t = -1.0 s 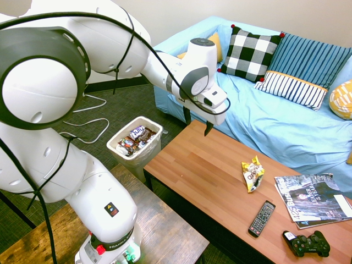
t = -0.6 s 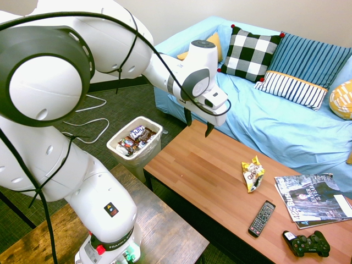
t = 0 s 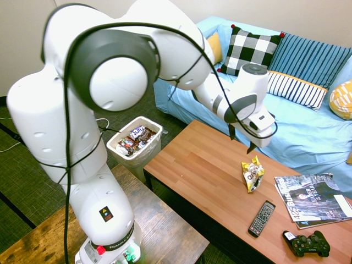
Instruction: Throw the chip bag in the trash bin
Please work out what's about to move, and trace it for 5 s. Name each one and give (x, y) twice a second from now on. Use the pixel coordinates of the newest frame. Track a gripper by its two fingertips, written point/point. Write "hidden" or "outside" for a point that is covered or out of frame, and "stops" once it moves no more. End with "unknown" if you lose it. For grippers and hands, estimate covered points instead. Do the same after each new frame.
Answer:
yellow chip bag: (253, 174) (253, 174) (253, 174) (253, 174) (253, 174) (253, 175) (254, 175) (238, 155) (217, 127) (177, 109) (146, 113)
gripper: (250, 151)/(235, 139) (268, 157)/(254, 145) (269, 166)/(255, 155) (265, 173)/(250, 163) (263, 175)/(249, 165) (262, 174)/(250, 166) (259, 173)/(253, 169) (257, 161)/(256, 160) (222, 120)/(222, 120) (177, 101)/(177, 101) (143, 108)/(143, 108)

